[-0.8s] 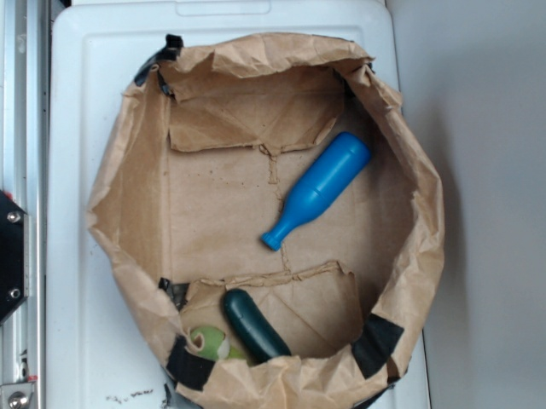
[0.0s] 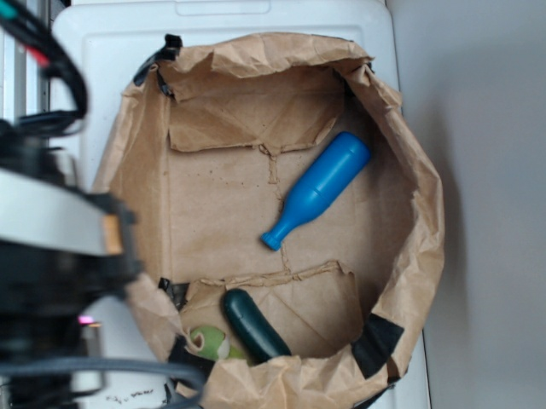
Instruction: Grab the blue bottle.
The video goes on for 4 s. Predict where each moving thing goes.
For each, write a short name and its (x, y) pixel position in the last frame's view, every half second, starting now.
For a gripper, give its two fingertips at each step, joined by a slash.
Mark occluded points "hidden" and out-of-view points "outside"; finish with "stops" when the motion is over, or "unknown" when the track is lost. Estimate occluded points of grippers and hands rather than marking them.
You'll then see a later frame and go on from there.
blue bottle: (321, 185) (321, 185) (321, 185) (321, 185) (321, 185) (322, 185) (324, 187) (321, 192) (302, 196)
black robot gripper: outside outside (418, 124)/(456, 213) (404, 116)/(442, 206) (294, 128)/(333, 213) (305, 146)/(342, 214) (312, 163)/(345, 212) (309, 173)/(335, 207) (291, 174)/(317, 214)

